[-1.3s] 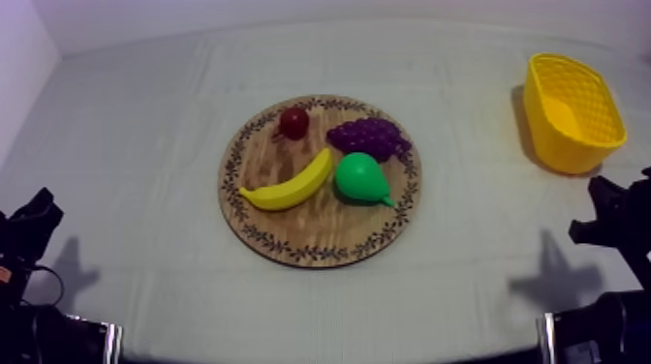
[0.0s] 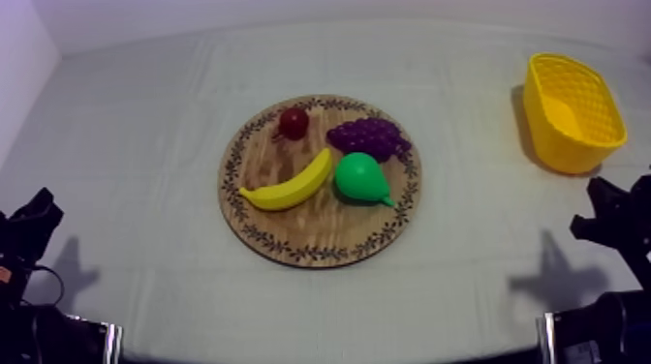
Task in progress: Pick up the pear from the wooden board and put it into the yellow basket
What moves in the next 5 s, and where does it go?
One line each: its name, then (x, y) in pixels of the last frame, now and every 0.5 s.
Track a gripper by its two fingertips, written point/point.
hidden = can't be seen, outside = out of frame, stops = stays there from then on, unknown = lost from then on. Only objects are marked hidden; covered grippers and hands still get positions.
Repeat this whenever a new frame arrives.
green toy pear: (362, 178) (362, 178) (362, 178) (362, 178) (362, 178) (362, 178) (362, 179) (359, 182) (356, 185) (370, 157) (469, 62)
robot's right gripper: (594, 187)/(595, 187) (603, 170)/(604, 169) (592, 61)/(592, 61) (470, 106)/(482, 89) (427, 162)/(449, 112) (377, 175)/(403, 128) (362, 195)/(388, 151) (358, 201)/(383, 160) (355, 205)/(377, 167) (360, 192)/(379, 161) (436, 54)/(465, 36)

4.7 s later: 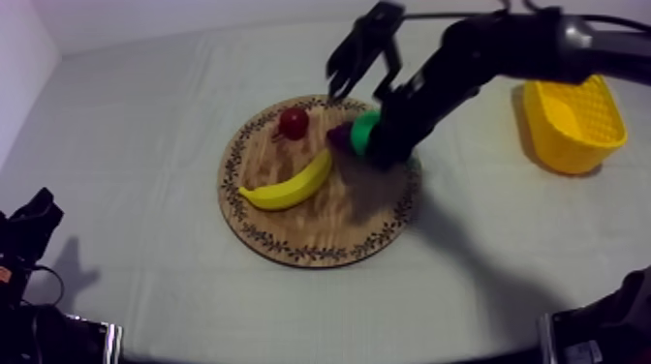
green toy pear: (379, 137) (529, 11) (588, 60) (590, 82) (574, 117) (574, 130) stops
robot's right gripper: (375, 161)/(395, 132) (508, 4)/outside (584, 66)/(611, 72) (575, 85)/(605, 90) (567, 83)/(596, 86) (579, 72)/(580, 72) (581, 162)/(586, 160) (587, 190)/(593, 189) (583, 187)/(584, 187) stops

